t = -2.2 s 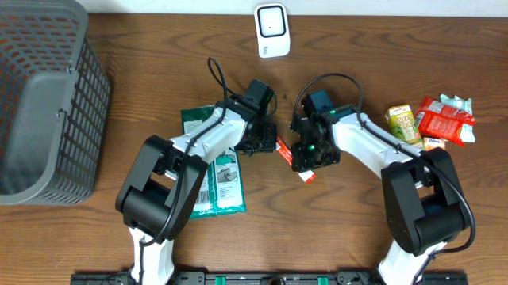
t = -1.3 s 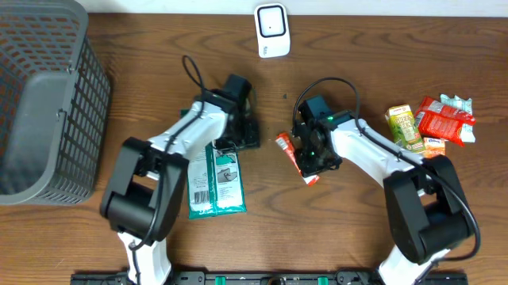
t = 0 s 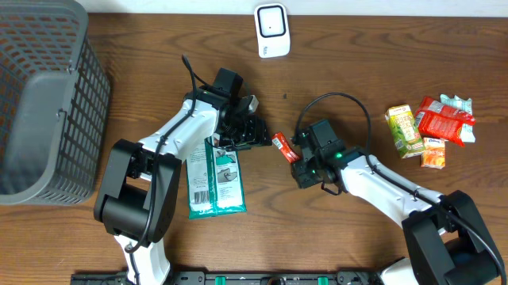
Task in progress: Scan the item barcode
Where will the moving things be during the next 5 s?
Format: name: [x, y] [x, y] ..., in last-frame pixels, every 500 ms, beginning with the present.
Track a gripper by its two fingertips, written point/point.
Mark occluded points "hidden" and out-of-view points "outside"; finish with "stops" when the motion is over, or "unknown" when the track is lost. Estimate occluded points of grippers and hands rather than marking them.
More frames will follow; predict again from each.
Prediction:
red stick sachet: [293, 158] [292, 158] [294, 154] [298, 148] [306, 114] [298, 107] [290, 100] [291, 98] [290, 97] [276, 104] hidden
robot's left gripper: [253, 145]/[272, 142] [251, 145]/[270, 143] [247, 145]/[267, 142] [250, 147]/[269, 145] [272, 121]/[288, 126] [283, 116]/[296, 122] [293, 114]/[302, 118] [294, 114]/[300, 117] [295, 117]/[296, 117] [281, 123]/[282, 123] [244, 101]/[246, 101]
robot's right gripper: [293, 174]/[308, 168] [286, 158]/[302, 152] [284, 150]/[293, 146] [294, 135]/[294, 135] [303, 100]/[303, 100] [296, 87]/[296, 87] [290, 87]/[290, 87] [291, 86]/[291, 86] [293, 84]/[293, 84] [285, 79]/[298, 85] [316, 110]/[330, 118]

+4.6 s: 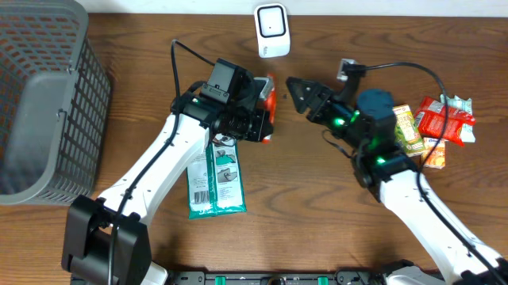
red stick sachet: [269, 108] hidden hidden hidden hidden [271, 9] [268, 11] [284, 31] [333, 77] [385, 141] [394, 153]
robot's left gripper: [275, 127]/[276, 127] [236, 90]/[237, 90] [225, 14]/[227, 15] outside/[237, 0] [232, 25]/[232, 26] [231, 27]/[231, 28] [232, 27]/[233, 27] [274, 33]/[275, 34] [323, 83]/[324, 83] [383, 142]/[387, 143] [355, 132]/[380, 136]
robot's right gripper: [289, 81]/[302, 86] [321, 117]/[335, 126] [319, 155]/[348, 168] [320, 156]/[351, 169] [321, 156]/[351, 169] [321, 156]/[351, 169] [321, 156]/[351, 169] [321, 154]/[351, 167] [387, 114]/[410, 130] [399, 122]/[423, 142] [396, 125]/[417, 140]

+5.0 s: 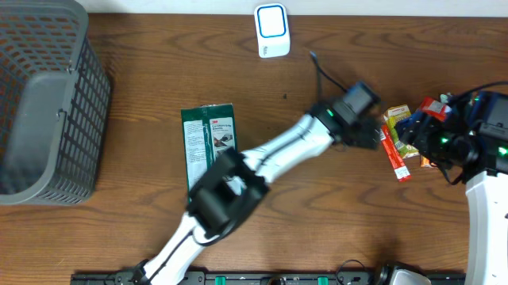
red stick sachet: [394, 153] [394, 153] [394, 152] [395, 151] [398, 150] [401, 150] hidden hidden [410, 147] stops
green 3M gloves pack: [214, 161] [214, 161] [214, 161] [214, 161] [214, 161] [214, 161] [214, 161] [214, 161] [214, 161] [214, 161] [224, 163]
yellow-green drink carton: [405, 131] [405, 131] [405, 129] [405, 128] [406, 126] [407, 124] [411, 123] stops
small orange packet: [433, 153] hidden hidden [439, 151] [441, 150] [443, 150] stops
robot's left gripper: [355, 132]/[380, 136] [266, 108]/[294, 109] [241, 103]/[269, 107] [240, 103]/[269, 107] [240, 103]/[269, 107] [239, 108]/[267, 112] [213, 111]/[242, 112] [162, 128]/[191, 123] [172, 158]/[184, 156] [180, 153]/[181, 152] [188, 154]/[190, 154]
robot's right gripper: [396, 125]/[417, 140] [374, 144]/[380, 146] [381, 143]/[382, 143] [403, 139]/[403, 139] [381, 138]/[381, 138] [393, 142]/[393, 142] [404, 132]/[405, 132] [365, 127]/[376, 131] [329, 138]/[342, 140] [283, 142]/[300, 143] [271, 162]/[287, 164]

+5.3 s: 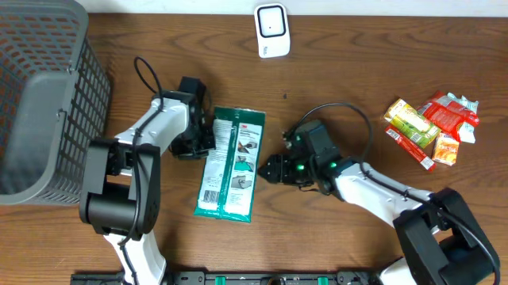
green 3M gloves pack: [231, 164] [235, 165] [232, 162] [232, 161] [232, 160] [234, 160] [239, 163] [252, 144] [256, 102] [244, 70] [218, 32]
robot's left gripper: [201, 157]/[204, 156] [206, 158]/[209, 158] [205, 168]/[209, 167] [207, 168]/[211, 167] [207, 167]/[212, 167] [208, 167]/[212, 167] [208, 166]/[215, 166] [182, 133]/[185, 132] [151, 126]/[159, 122] [121, 129]/[154, 117] [119, 129]/[152, 117]
robot's right gripper: [259, 171]/[277, 174] [242, 181]/[257, 186] [233, 173]/[244, 176] [231, 171]/[244, 172] [232, 176]/[240, 175] [231, 172]/[238, 171] [236, 176]/[236, 176] [264, 167]/[264, 167] [261, 129]/[261, 129] [263, 86]/[263, 86] [260, 52]/[260, 52]

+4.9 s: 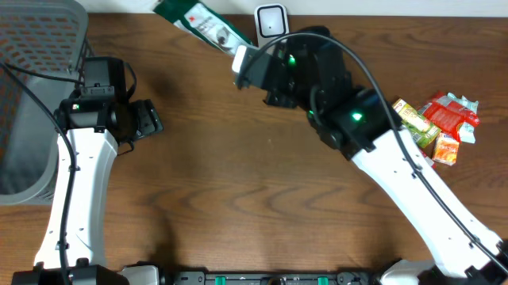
red stick sachet: [410, 147] [410, 147] [410, 147] [410, 147] [410, 147] [410, 147] [410, 147] [410, 147] [412, 148] [415, 152] [420, 158]
green 3M gloves pack: [218, 32] hidden hidden [239, 5] [240, 12] [240, 14] hidden [344, 85] [362, 104] [373, 114] [376, 115]
yellow-green drink carton: [412, 123] [412, 123] [412, 123] [412, 123] [412, 123] [412, 123] [412, 123] [412, 123] [413, 124] [417, 126] [424, 128]
robot's right gripper: [262, 57]/[262, 57] outside outside [251, 9]/[251, 9] [255, 17]/[255, 17] [255, 19]/[255, 19] [267, 10]/[267, 10] [342, 81]/[342, 81] [371, 122]/[371, 122] [384, 124]/[384, 124] [390, 126]/[405, 127]

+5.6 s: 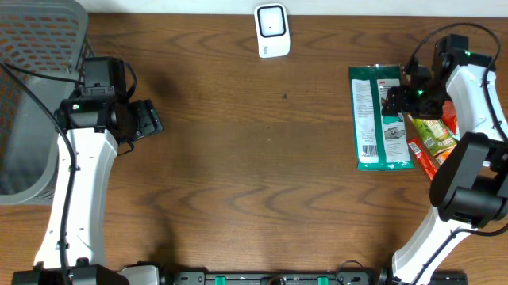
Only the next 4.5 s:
robot's right gripper: [383, 112]/[408, 116] [347, 113]/[351, 113] [354, 119]/[358, 119] [340, 95]/[376, 90] [339, 95]/[375, 91] [339, 95]/[375, 91] [339, 95]/[375, 91] [355, 73]/[398, 66] [377, 74]/[429, 64] [397, 153]/[455, 143]

